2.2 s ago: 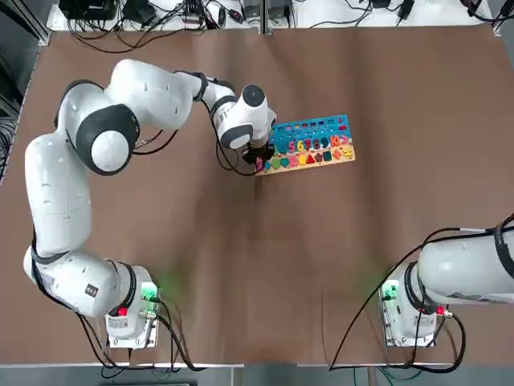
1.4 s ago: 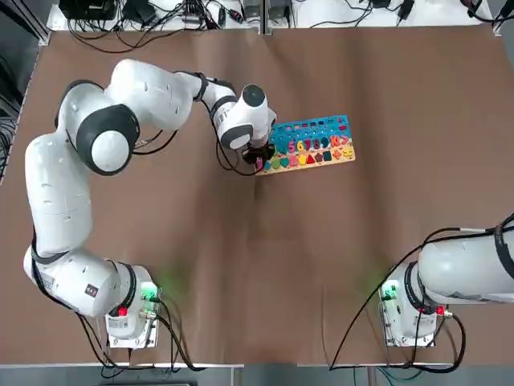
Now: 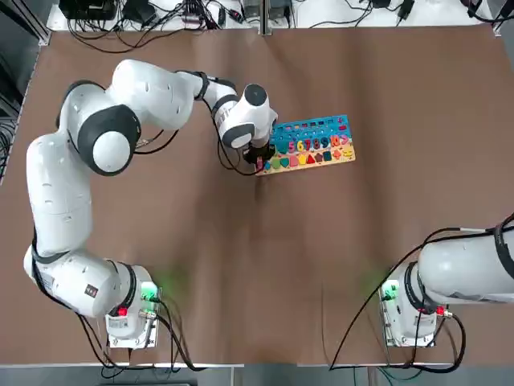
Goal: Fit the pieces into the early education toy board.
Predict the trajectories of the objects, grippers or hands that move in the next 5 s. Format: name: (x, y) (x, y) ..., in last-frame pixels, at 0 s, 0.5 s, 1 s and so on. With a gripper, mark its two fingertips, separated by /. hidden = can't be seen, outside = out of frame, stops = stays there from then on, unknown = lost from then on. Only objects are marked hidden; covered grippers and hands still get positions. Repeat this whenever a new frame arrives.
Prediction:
left gripper: (255, 165)/(263, 163) (255, 165)/(263, 163) (255, 165)/(264, 163) (254, 165)/(264, 163) (254, 165)/(265, 163) (252, 158)/(266, 156) (243, 125)/(262, 120) (218, 70)/(243, 65) outside outside outside

